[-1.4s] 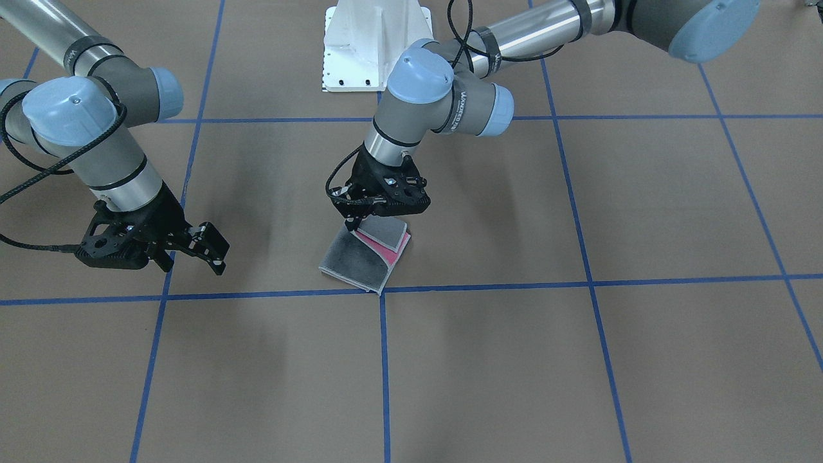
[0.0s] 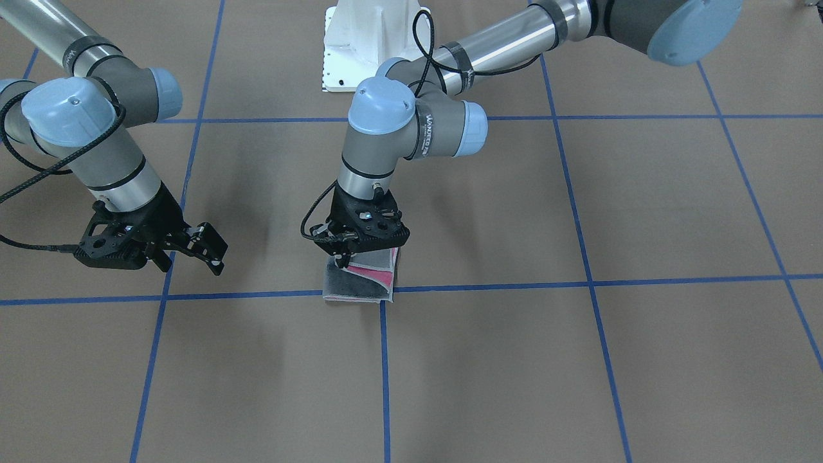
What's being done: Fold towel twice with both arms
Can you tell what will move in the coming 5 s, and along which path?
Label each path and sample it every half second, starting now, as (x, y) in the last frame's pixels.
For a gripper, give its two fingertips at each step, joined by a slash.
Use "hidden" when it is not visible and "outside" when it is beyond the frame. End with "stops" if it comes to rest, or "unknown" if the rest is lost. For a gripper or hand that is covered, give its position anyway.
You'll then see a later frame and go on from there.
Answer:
robot's left gripper: (338, 268)/(338, 268) (342, 278)/(341, 278) (339, 283)/(337, 283) (347, 278)/(312, 287) (355, 267)/(304, 277) (419, 249)/(364, 253) (568, 238)/(512, 232) (736, 224)/(678, 210) outside/(787, 174) outside outside
robot's right gripper: (219, 272)/(172, 269) (219, 272)/(171, 269) (219, 272)/(171, 269) (219, 272)/(171, 269) (219, 271)/(170, 269) (180, 275)/(126, 277) (67, 275)/outside outside outside outside outside

